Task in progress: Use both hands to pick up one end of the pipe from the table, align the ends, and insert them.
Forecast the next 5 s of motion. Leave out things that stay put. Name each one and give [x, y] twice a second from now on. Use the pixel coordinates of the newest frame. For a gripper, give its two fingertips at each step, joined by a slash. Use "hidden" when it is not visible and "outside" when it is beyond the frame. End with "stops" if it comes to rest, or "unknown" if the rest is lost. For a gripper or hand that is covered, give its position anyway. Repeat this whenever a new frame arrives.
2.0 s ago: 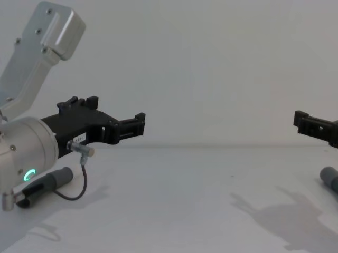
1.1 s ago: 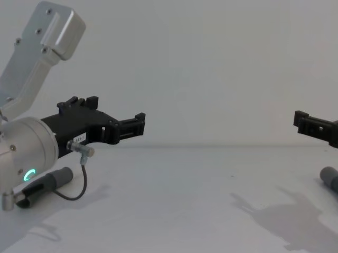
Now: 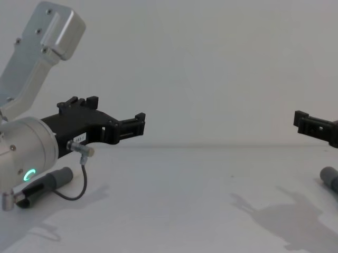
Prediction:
left gripper: [142, 123]/[93, 104] [142, 123]/[93, 104] [140, 127]/[95, 107] [108, 129]/[64, 110] [81, 129]/[36, 114] [67, 153]/[23, 141] [53, 173]/[12, 162] [61, 177]/[19, 166] [72, 184]/[31, 174] [78, 190]/[39, 179] [74, 182]/[34, 172]

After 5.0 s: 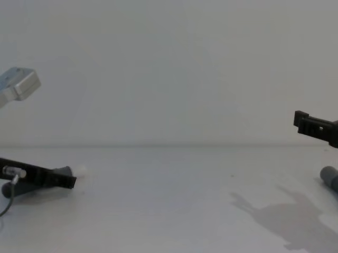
left gripper: [74, 182]/[34, 172] [73, 176]/[32, 164] [73, 178]/[31, 166] [67, 180]/[35, 170] [66, 183]/[38, 174] [65, 185]/[40, 176] [60, 184]/[46, 178] stops
right gripper: [297, 119]/[337, 110] [297, 119]/[337, 110] [297, 119]/[337, 110] [297, 119]/[337, 110] [297, 119]/[337, 110] [297, 119]/[337, 110] [297, 119]/[337, 110] [297, 119]/[337, 110] [297, 119]/[337, 110] [297, 119]/[337, 110] [290, 123]/[337, 118]

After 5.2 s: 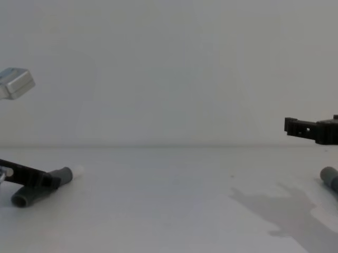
right gripper: [287, 125]/[336, 121] [285, 129]/[334, 128] [296, 136]/[337, 135] [315, 153]/[337, 152] [322, 155]/[337, 154] [322, 160]/[337, 159] [317, 169]/[337, 168] [314, 177]/[337, 176] [318, 181]/[337, 180] [317, 185]/[337, 183] [319, 186]/[337, 184]

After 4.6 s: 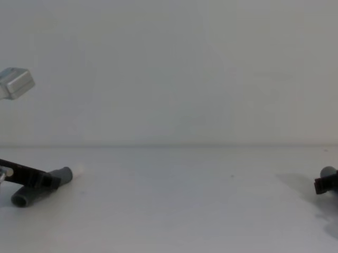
gray corrugated pipe with white connector: [45, 184] [45, 184] [45, 184] [45, 184] [45, 184] [45, 184] [48, 183] [56, 168] [65, 134] [75, 117] [87, 111]
gray corrugated pipe with gray socket: [334, 181] [334, 181] [332, 183] [332, 183] [332, 183] [332, 183] [333, 181] [336, 164] [335, 133] [333, 122] [333, 117]
left gripper: [58, 183]/[48, 179] [58, 183]/[48, 179] [58, 183]/[48, 179] [58, 183]/[48, 179] [58, 183]/[48, 179] [58, 183]/[48, 179] [60, 182]/[50, 177] [68, 167]/[58, 163] [76, 133]/[66, 129] [85, 118]/[74, 111] [95, 114]/[87, 105]
right gripper: [317, 186]/[337, 184] [319, 187]/[337, 184] [329, 187]/[337, 183] [329, 187]/[337, 183] [329, 187]/[337, 183] [329, 187]/[337, 183] [331, 185]/[337, 181] outside [336, 133]/[337, 128] [331, 127]/[337, 121] [329, 122]/[337, 115]

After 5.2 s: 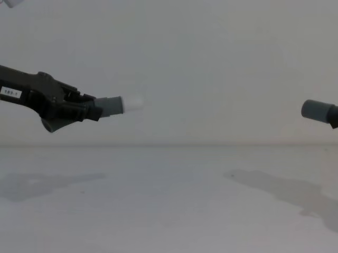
gray corrugated pipe with white connector: [91, 110] [102, 105] [109, 98] [114, 93] [115, 91] stops
gray corrugated pipe with gray socket: [333, 115] [332, 114] [328, 118] [321, 116] [314, 113] [310, 113] [298, 111] [279, 104] [255, 95] [243, 96] [236, 93]
left gripper: [99, 114]/[93, 104] [109, 110]/[105, 99] [116, 104]/[111, 92] [120, 99]/[116, 87] [121, 97]/[117, 84] stops
right gripper: [330, 120]/[337, 113] [327, 120]/[334, 112] [314, 123]/[320, 114] [300, 120]/[305, 111] [291, 118]/[295, 108] [286, 117]/[290, 108] [276, 115]/[279, 106] [259, 109]/[261, 97] [236, 101]/[238, 87] [226, 103]/[226, 88] [220, 99]/[219, 85]

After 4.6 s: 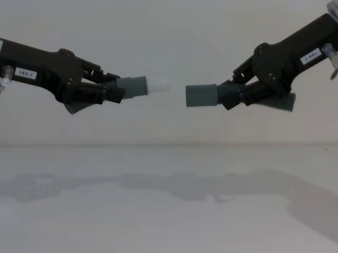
gray corrugated pipe with gray socket: [241, 96] [235, 92] [229, 89] [222, 87] [220, 84] [221, 85] [223, 85] stops
right gripper: [224, 103]/[223, 88] [219, 99]/[218, 84] [213, 95]/[213, 80] [207, 93]/[206, 79] [205, 91]/[204, 76] [206, 91]/[205, 77] [208, 92]/[206, 77] stops

